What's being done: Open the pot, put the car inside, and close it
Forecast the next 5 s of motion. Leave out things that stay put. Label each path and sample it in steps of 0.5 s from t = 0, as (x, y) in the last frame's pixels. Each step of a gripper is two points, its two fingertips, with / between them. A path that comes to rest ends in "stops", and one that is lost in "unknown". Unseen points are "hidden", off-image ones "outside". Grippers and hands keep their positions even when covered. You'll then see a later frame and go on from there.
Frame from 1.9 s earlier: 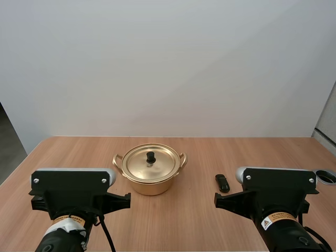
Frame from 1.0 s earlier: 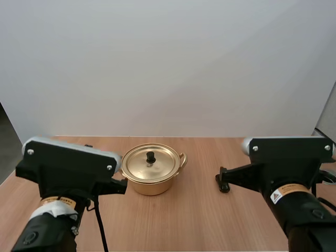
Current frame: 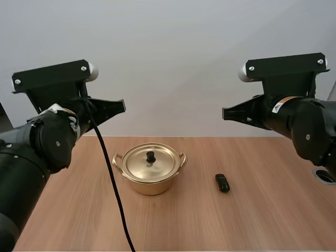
gold pot lid with black knob: (151, 163) (151, 163) (151, 163) (151, 163) (151, 163) (150, 163) (149, 162) (148, 137) (146, 95) (133, 40) (128, 4)
small black toy car: (223, 183) (223, 183) (223, 183) (223, 183) (223, 183) (223, 183) (223, 183) (222, 170) (220, 148) (178, 146) (151, 173)
robot's left gripper: (92, 106)/(92, 106) (120, 109)/(128, 112) (141, 132)/(154, 141) (145, 138)/(157, 146) (146, 144)/(157, 152) (146, 150)/(157, 158) (147, 151)/(156, 156) (147, 144)/(153, 149) (145, 90)/(153, 95) (126, 23)/(138, 30) outside
robot's right gripper: (255, 105)/(255, 105) (235, 121)/(258, 117) (228, 137)/(250, 132) (218, 155)/(237, 151) (216, 167)/(234, 164) (214, 179)/(232, 175) (215, 184)/(229, 181) (216, 187)/(227, 185) (215, 156)/(226, 153) (174, 132)/(183, 128) (147, 176)/(156, 171)

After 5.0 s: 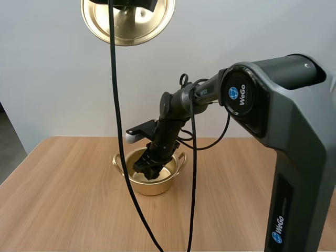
gold pot lid with black knob: (128, 4) (129, 10) (135, 47) (142, 105) (146, 143) (148, 151) (149, 159) (150, 163) stops
robot's left gripper: outside outside (130, 28)/(142, 33) (141, 98)/(149, 103) (145, 134)/(152, 137) (145, 149)/(153, 152) (148, 148)/(156, 152) (144, 123)/(148, 124) (137, 67)/(137, 67) (137, 64)/(137, 64) (123, 90)/(123, 90)
robot's right gripper: (147, 176)/(156, 171) (145, 176)/(157, 169) (195, 123)/(195, 123) (228, 110)/(228, 110) (225, 109)/(225, 109) (225, 109)/(225, 109) (223, 109)/(223, 109) (221, 108)/(221, 108) (201, 88)/(201, 88) (199, 73)/(199, 73) (196, 101)/(196, 101)

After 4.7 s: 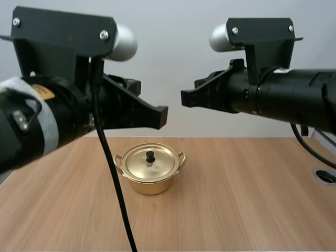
robot's left gripper: (135, 85)/(136, 85) (122, 108)/(123, 108) (109, 121)/(109, 121) (104, 151)/(104, 151) (116, 174)/(116, 174) (102, 179)/(102, 179) (97, 178)/(97, 178) stops
robot's right gripper: (199, 85)/(199, 85) (205, 104)/(205, 104) (227, 97)/(227, 97) (226, 102)/(226, 102) (229, 106)/(229, 106) (227, 113)/(227, 113) (222, 112)/(222, 112) (235, 131)/(235, 131) (246, 156)/(246, 156) (241, 169)/(241, 169) (243, 180)/(243, 180)

